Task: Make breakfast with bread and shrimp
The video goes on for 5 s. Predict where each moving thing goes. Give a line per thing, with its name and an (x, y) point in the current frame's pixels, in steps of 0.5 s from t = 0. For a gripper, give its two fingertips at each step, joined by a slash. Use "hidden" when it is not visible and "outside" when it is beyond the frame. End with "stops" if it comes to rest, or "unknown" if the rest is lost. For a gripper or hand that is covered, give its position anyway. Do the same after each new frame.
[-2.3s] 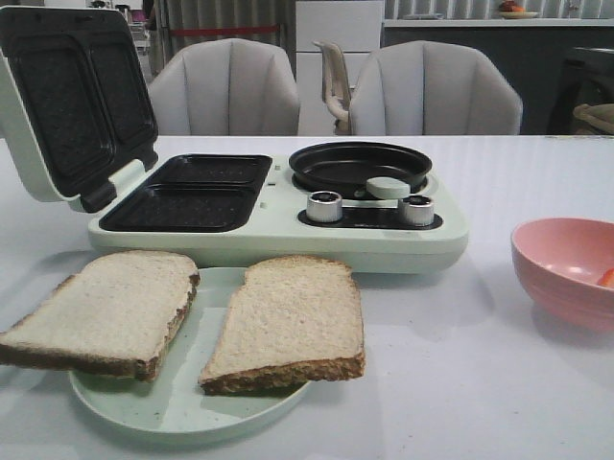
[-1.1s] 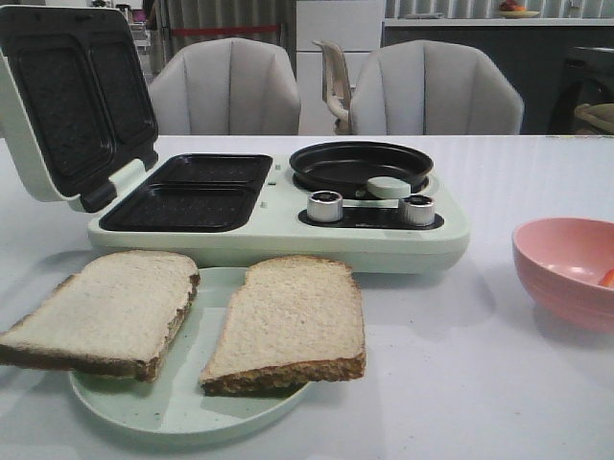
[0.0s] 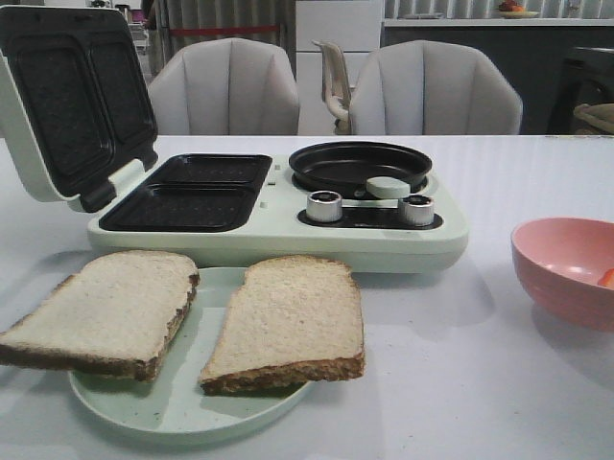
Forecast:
pale bread slice: (104, 312) (104, 312) (104, 312) (103, 312) (102, 310) (114, 250) (148, 126) (187, 96) (202, 112) (209, 133) (217, 154)
robot's left gripper: outside outside outside (38, 274)/(32, 363) (49, 290)/(47, 338) (38, 238)/(40, 268) (28, 38)/(38, 72) (121, 43)/(130, 65) (175, 86)/(181, 102) (181, 89)/(193, 129) (154, 57)/(170, 111)

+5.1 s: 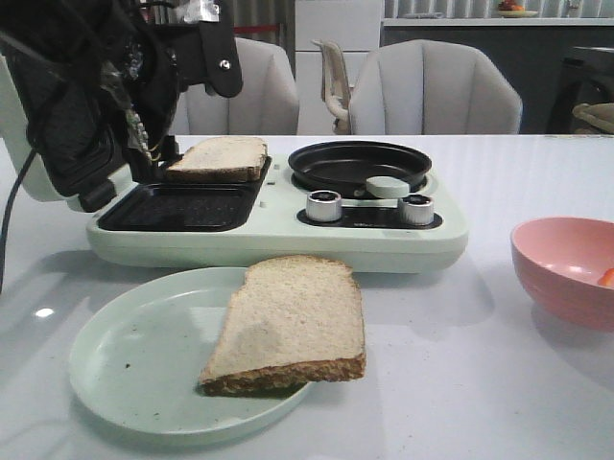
tan bread slice: (288, 324) (288, 324) (288, 324) (288, 324) (288, 324) (288, 324) (287, 325) (288, 296) (281, 252) (230, 225) (180, 198)
robot's left gripper: (146, 45)/(163, 103) (11, 30)/(67, 88) outside outside stops
robot's right gripper: outside outside outside outside (409, 296)/(481, 327) (332, 293)/(392, 318) (329, 312)/(364, 327) (332, 312)/(358, 323) (320, 154)/(346, 171) (240, 75)/(259, 94) (201, 148)/(224, 167)

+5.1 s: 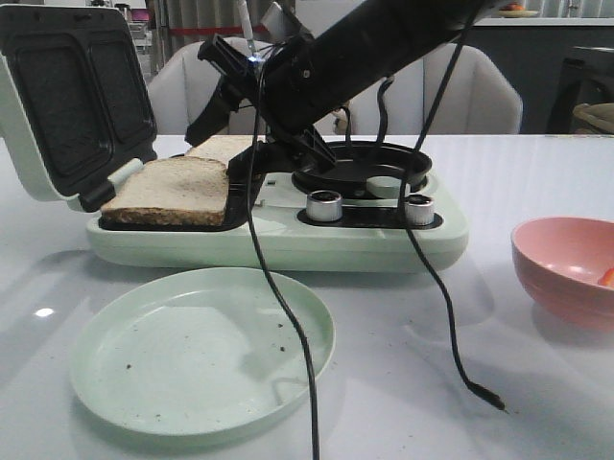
mint green sandwich maker lid: (75, 104) (75, 104) (75, 104) (75, 104) (75, 104) (75, 104) (75, 104) (75, 104) (76, 104) (80, 104) (141, 114)
robot's left gripper: outside outside outside outside outside outside outside outside outside outside (71, 29)/(78, 21)
robot's right gripper: (192, 142)/(227, 172) (207, 80)/(256, 115) outside/(481, 9) outside outside stops

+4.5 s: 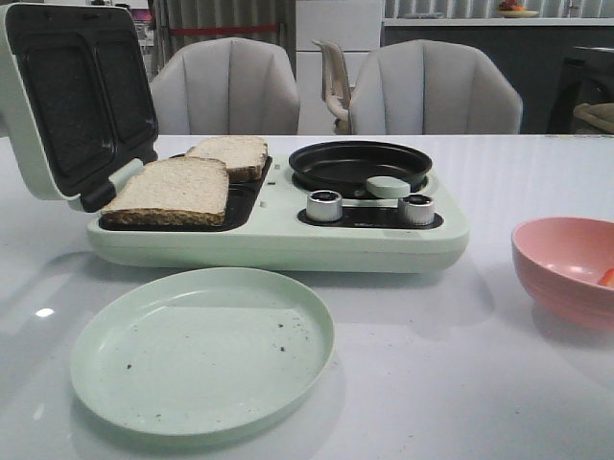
mint green sandwich maker lid: (79, 103) (140, 114) (183, 158) (185, 166) stops
pink bowl: (578, 272) (578, 272) (578, 272) (578, 272) (578, 272) (578, 272) (578, 272) (578, 272) (578, 272) (576, 251) (575, 222)
orange and white shrimp: (609, 280) (609, 280) (609, 280) (609, 280) (609, 280) (609, 280) (609, 280) (609, 280) (609, 280) (598, 261) (583, 236)
robot's left gripper: outside (70, 31)/(77, 22) outside outside outside stops

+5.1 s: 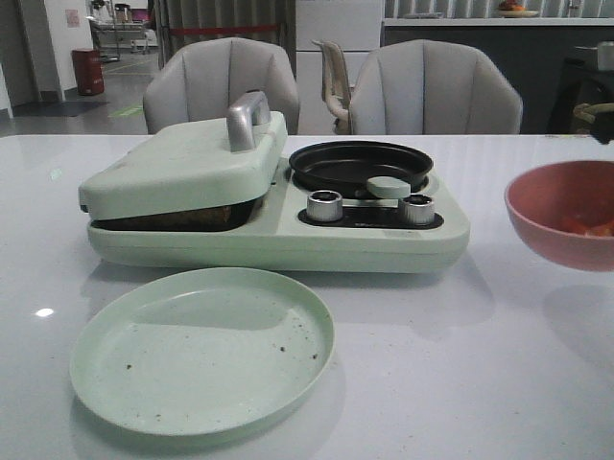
pink bowl: (575, 215) (527, 105) (456, 39) (390, 41) (390, 43) (392, 32) (394, 21) (465, 28) (512, 98) (549, 182) (585, 267)
orange and white shrimp: (579, 229) (520, 141) (446, 86) (376, 113) (352, 170) (349, 179) stops
orange and white shrimp: (604, 230) (550, 140) (472, 85) (395, 88) (385, 95) (381, 85) (347, 156) (339, 175) stops
robot's right gripper: outside (607, 50)/outside outside outside outside outside outside outside outside outside outside

